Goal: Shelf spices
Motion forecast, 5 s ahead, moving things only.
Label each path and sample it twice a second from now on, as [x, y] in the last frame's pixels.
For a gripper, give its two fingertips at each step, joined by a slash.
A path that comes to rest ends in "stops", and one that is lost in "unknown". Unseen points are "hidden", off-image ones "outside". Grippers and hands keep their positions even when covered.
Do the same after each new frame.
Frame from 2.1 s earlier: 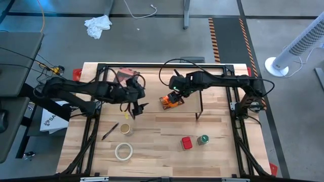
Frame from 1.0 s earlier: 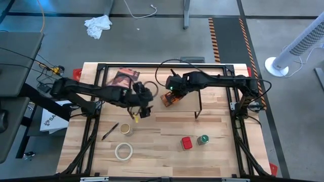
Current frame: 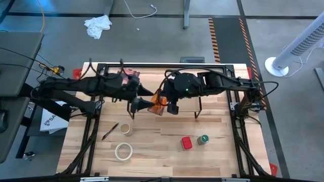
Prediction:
orange spice packet: [158, 103] [157, 103] [154, 103] [153, 99] [154, 94] [155, 89] [157, 86] [158, 86] [159, 87] [150, 93] [140, 106]
robot's left gripper: [154, 95]/[155, 104] [160, 99]/[162, 106] [158, 101]/[158, 101] [153, 93]/[153, 94] [157, 88]/[157, 88] [158, 88]/[158, 89] [158, 84]/[158, 85] [162, 88]/[162, 88] [160, 85]/[161, 86] [149, 90]/[149, 91] [139, 112]/[140, 113]
robot's right gripper: [160, 93]/[160, 93] [160, 97]/[160, 97] [163, 95]/[163, 89] [166, 97]/[167, 88] [157, 93]/[157, 93] [159, 77]/[159, 77] [156, 89]/[156, 89] [156, 77]/[156, 77] [161, 78]/[161, 78] [167, 74]/[167, 74] [173, 73]/[173, 73]

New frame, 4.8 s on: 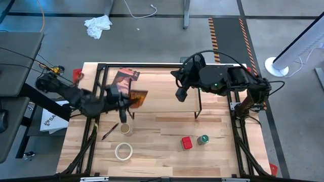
orange spice packet: [138, 99] [143, 116] [149, 133] [153, 143] [156, 144] stops
wooden shelf with black legs: [165, 97] [165, 97] [165, 97] [165, 97] [165, 97] [165, 97] [165, 97] [165, 97] [164, 94] [163, 89] [162, 86]
robot's left gripper: [139, 99]/[139, 99] [143, 124]/[143, 124] [150, 140]/[150, 140] [156, 143]/[156, 145] [158, 143]/[159, 150] [157, 139]/[159, 148] [143, 103]/[145, 112] [151, 116]/[151, 116] [156, 123]/[156, 123] [155, 109]/[155, 109] [154, 110]/[154, 110]
robot's right gripper: [172, 73]/[172, 73] [174, 71]/[174, 71] [176, 77]/[176, 77] [176, 86]/[176, 86] [176, 87]/[176, 87] [176, 87]/[176, 87] [180, 92]/[181, 91] [187, 121]/[187, 121] [178, 116]/[178, 116] [177, 110]/[177, 110] [176, 105]/[176, 105]

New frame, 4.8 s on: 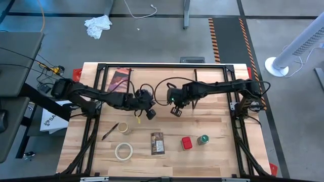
orange spice packet: [157, 143] [157, 143] [157, 143] [157, 143] [158, 143] [159, 144] [161, 144] [165, 145] [168, 146] stops
tan-topped spice jar: [124, 128] [125, 129] [127, 130] [134, 132] [145, 135] [147, 136] [150, 137] [154, 138] [158, 137] stops
green-lidded spice jar: [203, 140] [203, 140] [203, 140] [203, 140] [203, 140] [203, 140] [200, 141] [195, 142] stops
robot's left gripper: [155, 104]/[155, 104] [130, 118]/[130, 118] [114, 125]/[114, 125] [126, 132]/[126, 132] [141, 137]/[141, 137] [135, 138]/[135, 138] [141, 139]/[141, 139] [149, 144]/[149, 144] [154, 144]/[154, 144] [151, 146]/[151, 146] [149, 139]/[149, 139]
robot's right gripper: [177, 104]/[177, 104] [179, 108]/[179, 108] [182, 115]/[182, 115] [188, 120]/[188, 120] [210, 125]/[210, 125] [215, 136]/[215, 136] [202, 139]/[202, 139] [196, 137]/[196, 137] [191, 130]/[191, 130] [201, 131]/[201, 131] [199, 142]/[199, 142]

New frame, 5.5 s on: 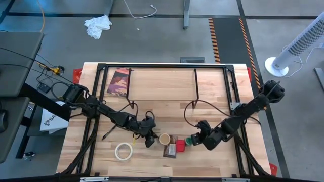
red-lidded spice tin: [180, 146] [181, 148] [182, 151] stops
robot's left gripper: [157, 137]/[157, 137] [156, 139]/[156, 139] [158, 137]/[158, 137] [160, 122]/[160, 122] [144, 92]/[144, 92] [139, 88]/[139, 89] [147, 104]/[147, 111] [151, 112]/[148, 125] [160, 126]/[154, 137] [163, 131]/[156, 141] [171, 129]/[167, 139]
robot's right gripper: [192, 139]/[192, 139] [191, 139]/[191, 139] [192, 137]/[192, 137] [197, 124]/[197, 124] [198, 107]/[198, 107] [200, 102]/[200, 102] [200, 100]/[200, 100] [198, 100]/[198, 100] [196, 105]/[196, 105] stops

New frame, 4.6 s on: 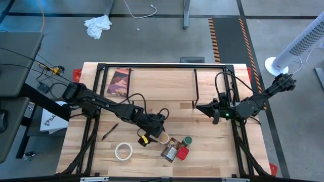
tan-topped spice jar: [164, 139] [164, 139] [163, 138] [162, 136] [148, 139] [143, 140] stops
green-lidded spice jar: [187, 141] [187, 141] [187, 141] [187, 141] [187, 141] [186, 141] [182, 137] [176, 131] [174, 131] [167, 132] [155, 136]
robot's left gripper: [165, 132]/[158, 142] [170, 130]/[168, 136] [174, 135]/[174, 135] [166, 138]/[166, 138] [156, 132]/[156, 132] [164, 111]/[164, 111] [150, 87]/[150, 87] [140, 81]/[140, 81] [132, 83]/[132, 83] [126, 86]/[126, 86] [122, 91]/[122, 91]
robot's right gripper: [196, 107]/[196, 107] [196, 107]/[196, 107] [196, 105]/[196, 105] [195, 104]/[195, 104] [194, 126]/[194, 126] [195, 147]/[195, 147] [186, 138]/[186, 138] [175, 123]/[175, 123] [185, 131]/[185, 131] [173, 131]/[173, 131] [159, 137]/[159, 137]

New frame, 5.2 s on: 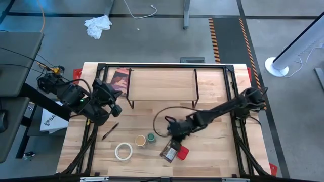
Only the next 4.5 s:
orange spice packet: [171, 150] [171, 150] [171, 150] [171, 150] [171, 150] [165, 148] [159, 147] stops
tan-topped spice jar: [141, 141] [141, 141] [141, 141] [141, 141] [141, 141] [138, 142] [135, 143] stops
green-lidded spice jar: [151, 138] [151, 138] [151, 138] [151, 138] [151, 138] [148, 138] [144, 138] stops
red-lidded spice tin: [182, 153] [182, 153] [184, 154] [196, 156] stops
robot's left gripper: [122, 92]/[122, 92] [122, 89]/[122, 89] [122, 90]/[122, 90] [122, 90]/[122, 90] [122, 90]/[122, 90] [122, 90]/[122, 90] [122, 89]/[122, 89] [125, 87]/[125, 87] [124, 81]/[124, 81] [121, 125]/[121, 125]
robot's right gripper: [171, 141]/[171, 141] [173, 147]/[173, 147] [179, 155]/[179, 155] [182, 152]/[182, 152] [181, 149]/[181, 149] [174, 146]/[174, 146] [165, 138]/[165, 138] [181, 117]/[181, 117] [205, 87]/[205, 87] [206, 87]/[206, 87]

